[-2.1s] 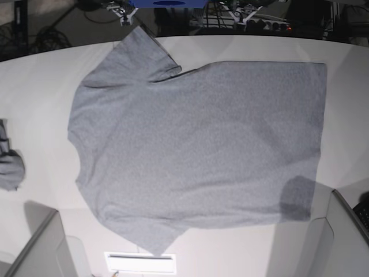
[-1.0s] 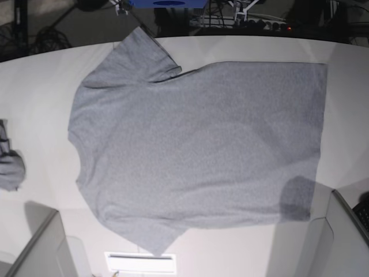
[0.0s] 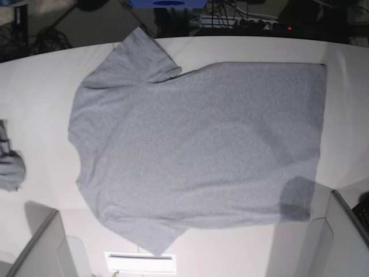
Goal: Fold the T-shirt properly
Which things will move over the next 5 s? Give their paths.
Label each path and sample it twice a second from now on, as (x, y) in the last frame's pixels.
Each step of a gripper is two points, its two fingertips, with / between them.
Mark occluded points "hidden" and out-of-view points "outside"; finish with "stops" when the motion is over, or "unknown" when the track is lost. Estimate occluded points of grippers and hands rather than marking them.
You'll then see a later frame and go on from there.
robot's left gripper: outside (269, 14)/(269, 14) (301, 34)/(301, 34) (338, 44)/(318, 52) (351, 51)/(336, 59) (344, 59)/(331, 70) (342, 59)/(330, 70) (323, 71)/(316, 78) (319, 72)/(319, 73) (322, 69)/(321, 69) (326, 76)/(326, 77)
robot's right gripper: outside (58, 33)/(58, 32) (74, 73)/(70, 71) (91, 79)/(82, 72) (98, 70)/(89, 63) (116, 67)/(107, 62) (114, 64)/(114, 64) (114, 65)/(114, 64) (114, 65)/(114, 65) (101, 60)/(101, 60) (103, 63)/(103, 63)

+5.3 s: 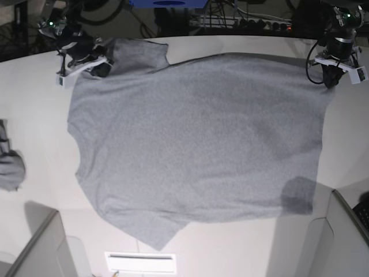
grey T-shirt: (195, 138) (197, 146) (198, 153) (199, 161) (198, 165) stops
robot's left gripper: (329, 85)/(328, 86) (323, 98)/(322, 98) (315, 110)/(315, 110) (313, 118)/(312, 118) (313, 122)/(312, 122) (326, 120)/(326, 120) (313, 133)/(312, 133) (319, 134)/(311, 136) (343, 102)/(325, 113) (334, 98)/(322, 108) (325, 111)/(314, 119)
robot's right gripper: (102, 78)/(101, 78) (108, 109)/(107, 109) (106, 133)/(106, 133) (107, 151)/(107, 151) (107, 160)/(107, 160) (117, 165)/(116, 164) (115, 166)/(114, 166) (120, 165)/(113, 159) (81, 144)/(74, 136) (83, 124)/(76, 116) (82, 124)/(75, 116)

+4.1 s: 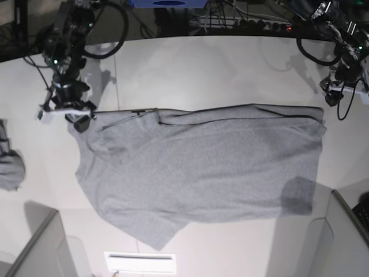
grey T-shirt: (195, 166) (195, 166) (195, 166) (195, 166) (195, 166) (195, 165) (196, 172) (200, 150) (200, 129) (198, 117) (197, 112)
robot's left gripper: (344, 93)/(328, 105) (328, 106)/(316, 115) (325, 112)/(313, 121) (320, 113)/(319, 114) (320, 113)/(319, 113) (320, 110)/(320, 110) (340, 142)/(339, 143) (335, 98)/(334, 98) (332, 76)/(332, 76) (335, 68)/(334, 68) (332, 65)/(331, 65)
robot's right gripper: (79, 134)/(72, 126) (82, 125)/(75, 116) (83, 124)/(76, 116) (75, 118)/(69, 109) (73, 125)/(72, 113) (77, 123)/(76, 122) (71, 163)/(71, 163) (76, 121)/(75, 120) (72, 86)/(71, 85) (70, 71)/(70, 71) (70, 64)/(70, 63)

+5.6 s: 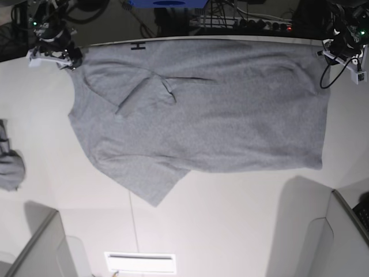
robot's left gripper: (337, 60)/(327, 62) outside/(357, 67) (360, 91)/(360, 91) (360, 87)/(359, 87) (360, 88)/(359, 88) (360, 89)/(359, 89) (360, 89)/(359, 89) outside/(352, 115) (350, 159)/(329, 166) (336, 166)/(317, 175) (324, 167)/(304, 176)
robot's right gripper: (71, 68)/(66, 55) (53, 84)/(49, 70) (85, 162)/(75, 151) (94, 190)/(81, 183) (106, 182)/(91, 179) (113, 177)/(99, 175) (110, 174)/(108, 174) (111, 174)/(110, 174) stops

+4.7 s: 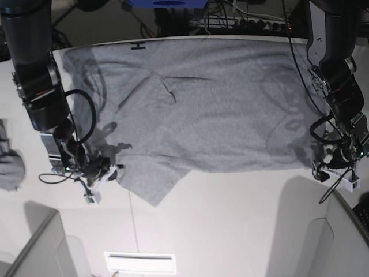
grey T-shirt: (197, 110) (197, 110) (197, 110) (197, 110) (197, 110) (196, 106) (195, 102) (195, 98) (197, 90) (197, 80) (200, 75)
robot's left gripper: (334, 168)/(315, 178) (317, 169)/(302, 176) (310, 167)/(310, 167) (314, 168)/(313, 169) (321, 170)/(320, 170) (325, 167)/(324, 167) (332, 151)/(331, 151) (337, 141)/(336, 141) (340, 134)/(339, 133) (343, 102)/(342, 102) (344, 91)/(343, 91)
robot's right gripper: (112, 174)/(111, 174) (112, 174)/(111, 174) (112, 176)/(112, 176) (108, 177)/(107, 177) (104, 172)/(104, 172) (108, 181)/(108, 181) (97, 169)/(97, 169) (93, 155)/(93, 155) (85, 139)/(84, 139) (84, 108)/(84, 108) (93, 83)/(93, 83)

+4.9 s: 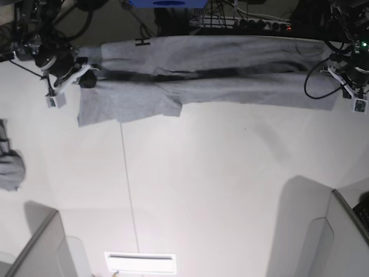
grey T-shirt: (199, 75) (200, 75) (200, 75) (199, 75) (199, 83) (198, 100) (195, 105) stops
robot's left gripper: (346, 96)/(345, 95) (337, 79)/(336, 79) (338, 72)/(337, 71) (346, 85)/(336, 84) (328, 83)/(328, 83) (324, 114)/(324, 114) (338, 133)/(338, 133) (347, 95)/(338, 96) (335, 100)/(313, 105) (320, 105)/(318, 105) (333, 105)/(332, 105)
robot's right gripper: (91, 89)/(91, 89) (102, 78)/(102, 78) (99, 75)/(95, 75) (91, 100)/(91, 100) (83, 112)/(83, 112) (79, 133)/(79, 133) (77, 160)/(77, 160) (103, 130)/(103, 130) (107, 123)/(107, 123) (107, 120)/(107, 120) (108, 119)/(108, 119)

